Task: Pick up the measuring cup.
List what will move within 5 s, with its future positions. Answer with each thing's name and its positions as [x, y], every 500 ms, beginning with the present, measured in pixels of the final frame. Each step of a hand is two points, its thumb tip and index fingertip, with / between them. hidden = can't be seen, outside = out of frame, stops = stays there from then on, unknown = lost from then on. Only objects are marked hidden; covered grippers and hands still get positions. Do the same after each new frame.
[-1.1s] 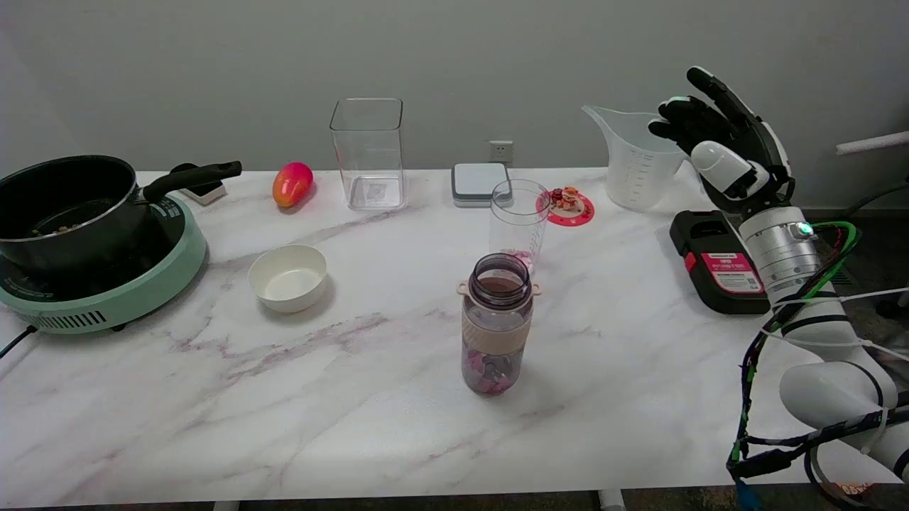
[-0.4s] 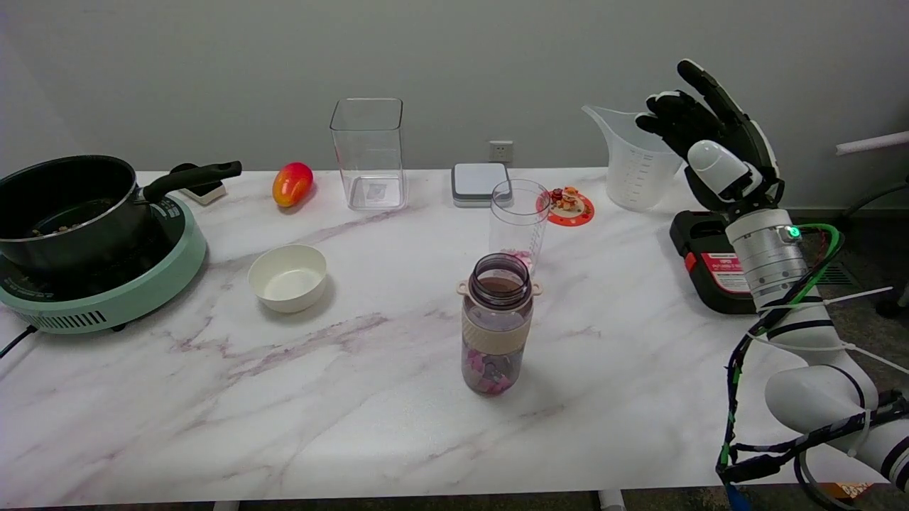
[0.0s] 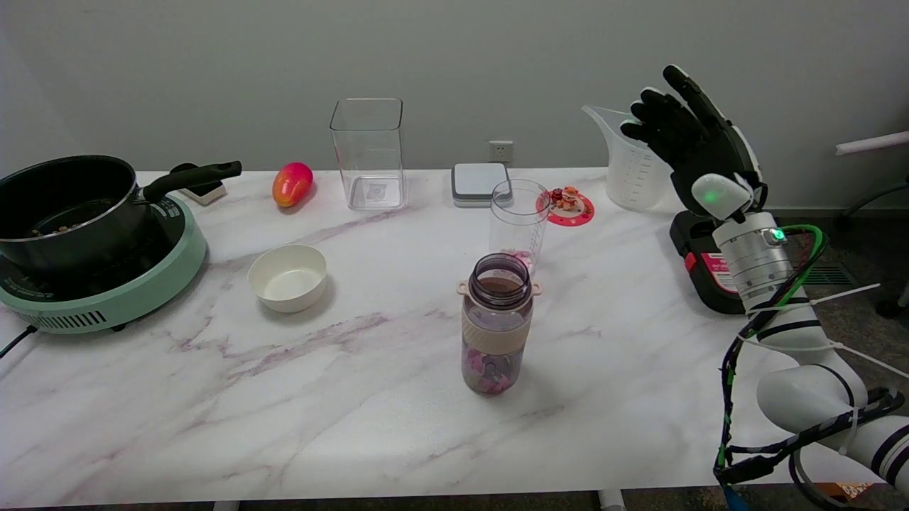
five-fingered robot hand: [702, 189]/[669, 71] [700, 214]/[659, 81] [656, 216]/[626, 97] [627, 216]/[603, 111] [606, 218]/[585, 122] [584, 229]/[562, 133] [561, 239]/[539, 145] [545, 248]/[527, 158] [528, 251]/[523, 166] [527, 256]/[519, 171] [521, 255]/[516, 174]

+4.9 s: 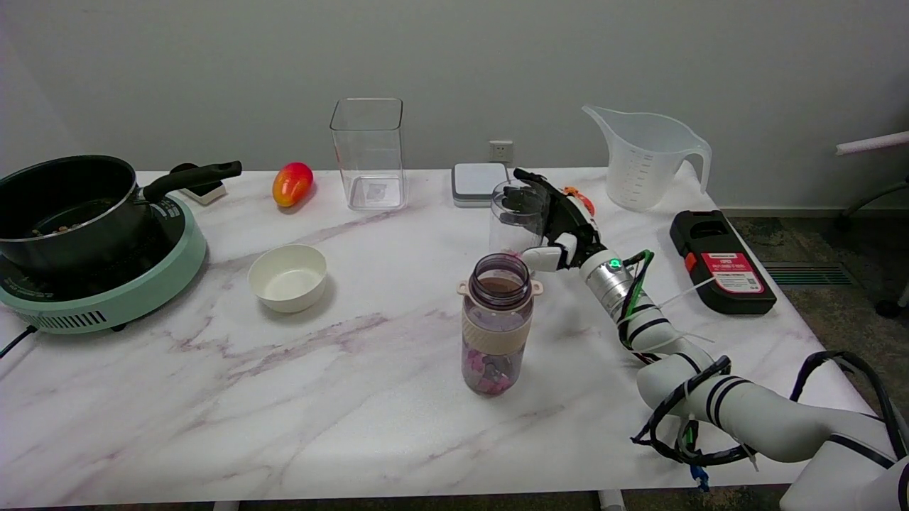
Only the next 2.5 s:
five-fingered robot hand: [525, 257]/[517, 173] [503, 246]/[511, 176] [502, 242]/[508, 181] [501, 241]/[507, 184] [504, 238]/[510, 188] [507, 230]/[513, 185]

